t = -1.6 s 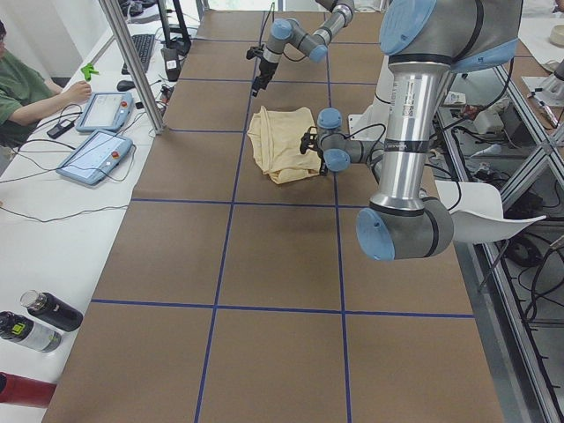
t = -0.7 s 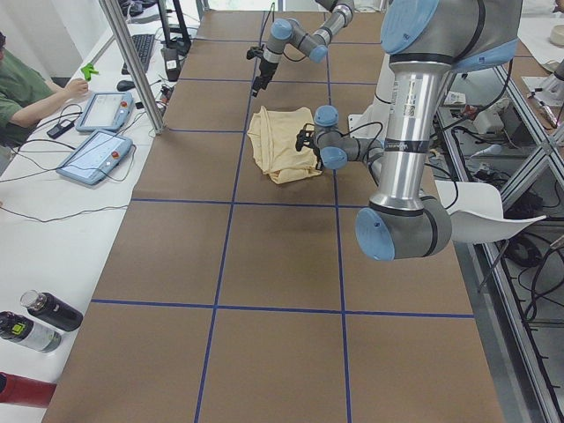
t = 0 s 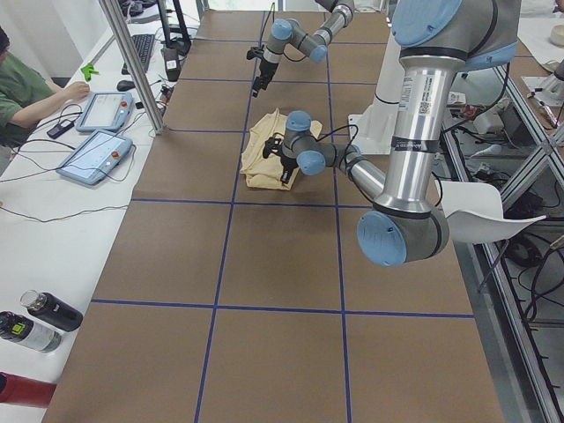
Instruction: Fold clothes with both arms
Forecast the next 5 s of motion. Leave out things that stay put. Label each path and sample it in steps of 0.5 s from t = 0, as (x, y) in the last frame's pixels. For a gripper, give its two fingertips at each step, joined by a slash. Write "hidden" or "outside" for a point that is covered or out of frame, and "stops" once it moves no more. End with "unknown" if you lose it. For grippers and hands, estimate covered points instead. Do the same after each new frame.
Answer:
pale yellow shirt: (276, 152) (265, 157) (254, 162) (243, 167) (243, 167) (242, 167) (241, 167) (241, 167) (241, 167) (250, 159) (264, 147)
robot's left gripper: (283, 184)/(283, 184) (218, 186)/(218, 186) (194, 171)/(195, 170) (202, 169)/(214, 159) (209, 167)/(224, 153) stops
robot's right gripper: (254, 95)/(263, 88) (254, 95)/(263, 88) (254, 95)/(263, 89) (248, 106)/(258, 99) (248, 127)/(258, 119) (258, 135)/(264, 130) (261, 137)/(265, 132) (262, 137)/(266, 133) (265, 133)/(266, 133) (278, 116)/(278, 116) (283, 117)/(286, 114)

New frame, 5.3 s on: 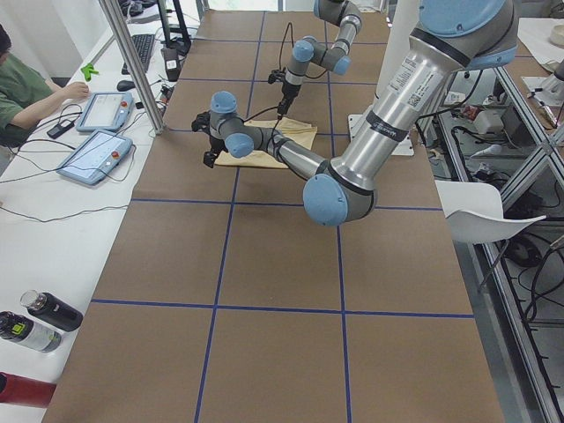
robot's left gripper: (212, 167)/(226, 153) (214, 166)/(229, 152) (215, 166)/(229, 151) (215, 166)/(229, 152) (215, 166)/(230, 152) (215, 166)/(230, 152) (215, 166)/(230, 152) (215, 166)/(230, 152) (216, 166)/(230, 152) (216, 166)/(230, 152) (231, 160)/(242, 144)
robot's right gripper: (277, 119)/(282, 113) (271, 132)/(278, 119) (276, 131)/(279, 116) (277, 131)/(280, 116) (278, 132)/(281, 117) (280, 133)/(282, 118) (281, 133)/(283, 117) (284, 125)/(285, 109) (286, 119)/(287, 103) (286, 106)/(285, 91) (280, 107)/(283, 95)

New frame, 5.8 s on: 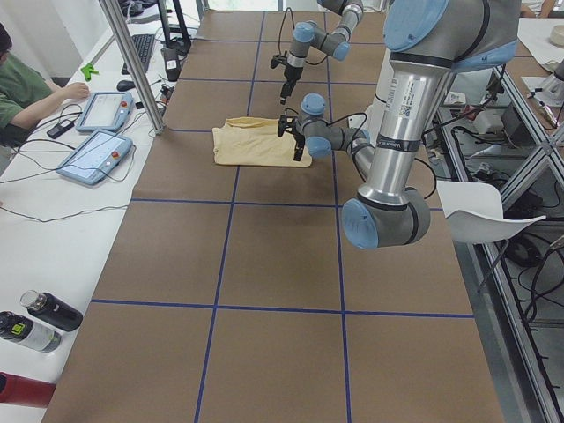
robot's left gripper: (293, 159)/(297, 141) (301, 165)/(303, 151) (302, 165)/(304, 156) (304, 167)/(305, 157) (304, 167)/(305, 158) (304, 167)/(305, 157) (304, 167)/(305, 158) (306, 166)/(308, 157) (306, 167)/(308, 158) (307, 167)/(308, 159) (308, 163)/(308, 162)

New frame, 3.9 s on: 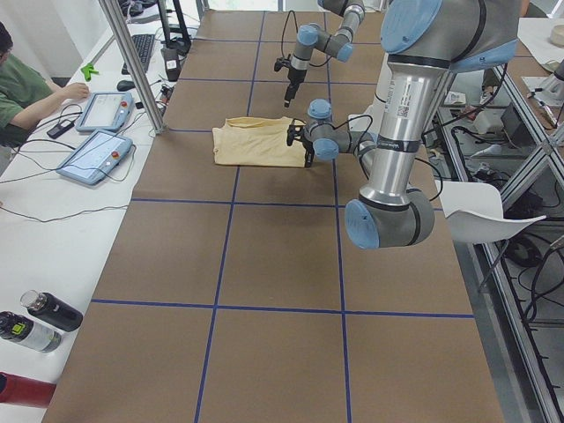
robot's right gripper: (286, 105)/(291, 97) (286, 105)/(291, 97) (286, 106)/(292, 97) (289, 109)/(296, 101) (293, 115)/(301, 110) (294, 122)/(301, 117) (296, 122)/(302, 118) (297, 123)/(302, 120) stops

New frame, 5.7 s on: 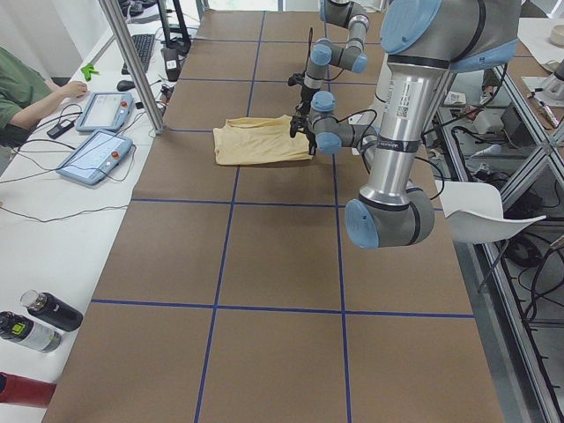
pale yellow shirt: (264, 141) (279, 136) (287, 135) (283, 138) (276, 140) (272, 139) (270, 138) stops
robot's left gripper: (311, 154)/(311, 153) (322, 133)/(322, 133) (332, 123)/(332, 122) (300, 133)/(300, 133) (274, 136)/(274, 136) (260, 147)/(260, 147) (247, 151)/(250, 146) (236, 156)/(248, 141) stops
robot's right gripper: (301, 120)/(301, 120) (312, 103)/(312, 103) (317, 94)/(317, 94) (290, 103)/(290, 103) (270, 100)/(270, 100) (258, 106)/(258, 106) (250, 104)/(255, 101) (258, 112)/(269, 103) (275, 129)/(283, 119) (270, 134)/(276, 121) (257, 131)/(263, 118)

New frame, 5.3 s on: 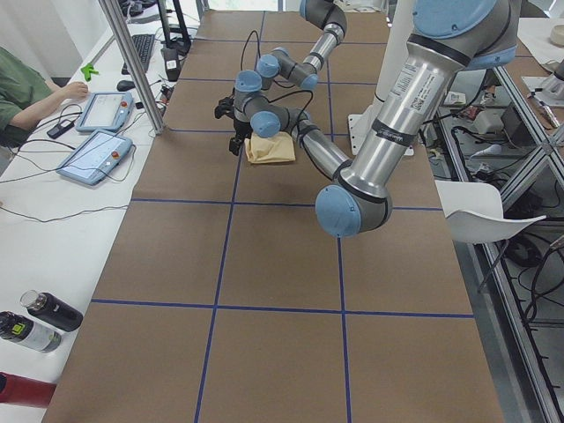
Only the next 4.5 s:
robot's left gripper: (236, 155)/(248, 140) (238, 154)/(250, 139) (242, 155)/(255, 139) (250, 164)/(263, 148) (245, 178)/(261, 163) (238, 215)/(257, 198) (254, 271)/(268, 246) (270, 300)/(281, 271) (275, 297)/(282, 266) (284, 299)/(291, 268)
robot's right gripper: (243, 126)/(249, 114) (226, 122)/(232, 111) (235, 103)/(241, 92) (254, 59)/(256, 49) (276, 20)/(274, 12) (297, 5)/outside stops

